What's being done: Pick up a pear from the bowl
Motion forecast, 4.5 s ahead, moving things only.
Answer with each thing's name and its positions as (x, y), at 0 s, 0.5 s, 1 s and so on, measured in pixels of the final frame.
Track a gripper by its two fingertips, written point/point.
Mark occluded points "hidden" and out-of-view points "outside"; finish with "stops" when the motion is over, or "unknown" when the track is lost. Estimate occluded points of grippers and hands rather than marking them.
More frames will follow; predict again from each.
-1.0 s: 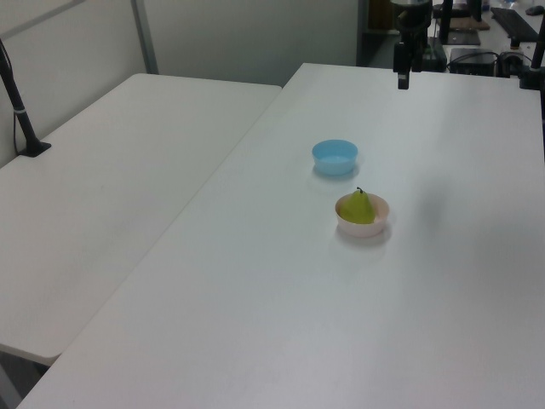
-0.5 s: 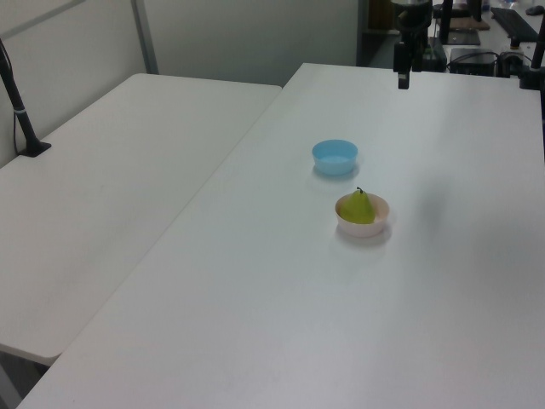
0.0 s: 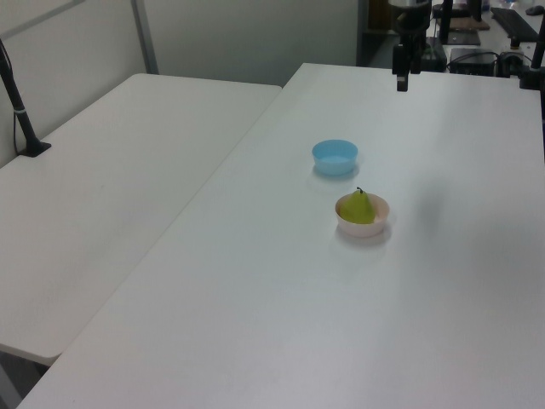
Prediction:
green pear: (358, 210) (358, 210) (358, 210) (358, 210) (358, 210) (359, 190) (374, 155) (383, 171) (381, 179) (381, 179)
gripper: (414, 76)/(402, 92) (381, 125)/(375, 145) (362, 177)/(358, 201) (362, 195)/(361, 219) (361, 200)/(361, 220) (362, 181)/(364, 200) (377, 146)/(379, 162) (385, 164)/(387, 180) (379, 163)/(382, 185) (376, 126)/(371, 148)

